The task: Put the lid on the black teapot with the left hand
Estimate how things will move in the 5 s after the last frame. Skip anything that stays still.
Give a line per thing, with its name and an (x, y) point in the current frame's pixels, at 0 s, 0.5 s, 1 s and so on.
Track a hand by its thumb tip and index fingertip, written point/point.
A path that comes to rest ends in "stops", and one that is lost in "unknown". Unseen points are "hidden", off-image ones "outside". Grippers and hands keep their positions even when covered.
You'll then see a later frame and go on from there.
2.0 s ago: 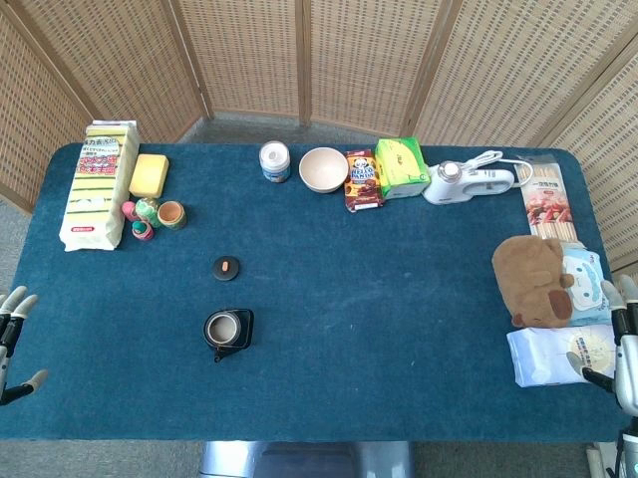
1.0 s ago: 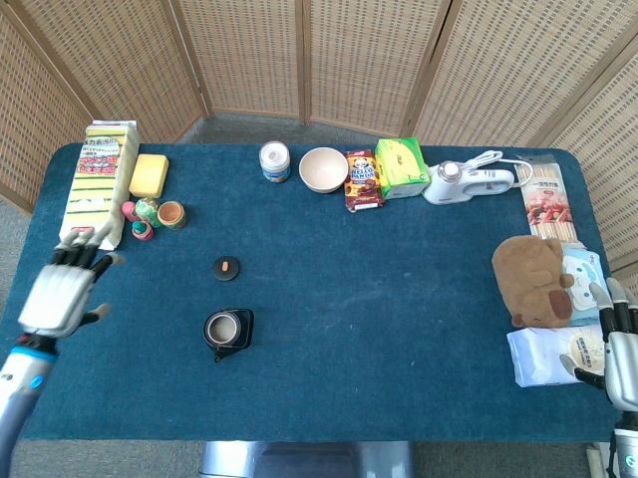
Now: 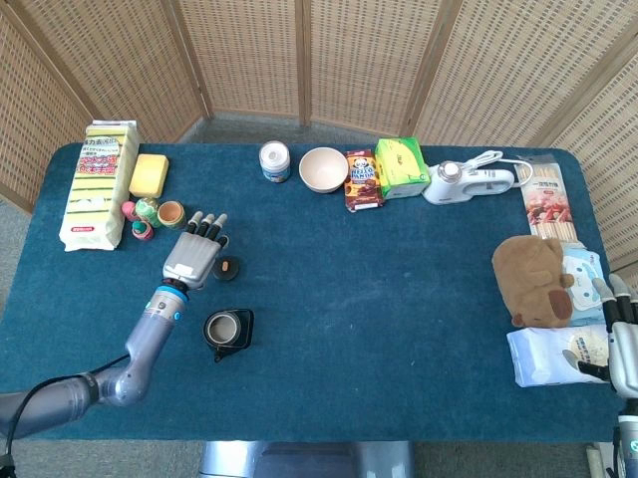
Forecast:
black teapot lid with brown knob: (226, 268) (226, 268) (226, 268) hidden hidden (224, 266) (224, 262) (209, 263) (193, 287) (201, 316) (217, 323)
left robot hand: (211, 271)/(226, 241) (222, 269)/(234, 244) (226, 270)/(240, 247) (226, 271)/(240, 250) (226, 270)/(238, 252) (224, 269)/(236, 252) (222, 264)/(235, 247) (206, 265)/(219, 246) (188, 291)/(203, 269) (196, 320)/(213, 300) (213, 326)/(230, 306)

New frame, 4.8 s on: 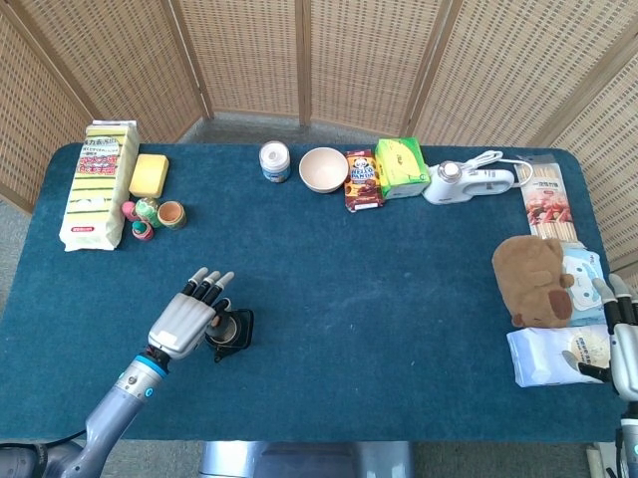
left robot hand: (210, 325)/(227, 305) (216, 329)/(234, 309) (216, 330)/(233, 311) (216, 331)/(230, 312) (209, 334)/(231, 299) (208, 336)/(235, 295) (211, 335)/(238, 293) (214, 333)/(240, 291) (210, 337)/(241, 289) stops

